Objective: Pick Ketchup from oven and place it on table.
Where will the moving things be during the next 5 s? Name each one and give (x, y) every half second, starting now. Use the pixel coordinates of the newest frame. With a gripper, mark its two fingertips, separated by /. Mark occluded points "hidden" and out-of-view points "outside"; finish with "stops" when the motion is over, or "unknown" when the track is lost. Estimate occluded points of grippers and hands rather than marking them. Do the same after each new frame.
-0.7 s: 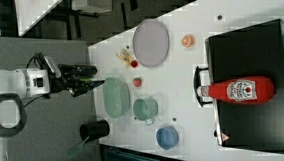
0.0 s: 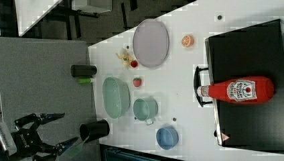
red plush ketchup bottle: (238, 90) (238, 90) (238, 90) (238, 90) (242, 90) (245, 91) (234, 88) (176, 79) (127, 75) (93, 75) (121, 83)
black robot gripper: (65, 115)/(79, 137) (118, 102)/(128, 128) (171, 89)/(177, 119) (219, 78)/(221, 110) (227, 78)/(228, 107) (235, 79)/(236, 104) (226, 78)/(229, 101) (168, 68)/(175, 94) (121, 66)/(132, 87) (90, 71)/(103, 83) (118, 77)/(128, 89)

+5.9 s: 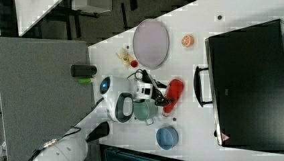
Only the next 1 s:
black robot gripper: (169, 88)/(173, 101) (121, 86)/(129, 103) (73, 85)/(85, 105)

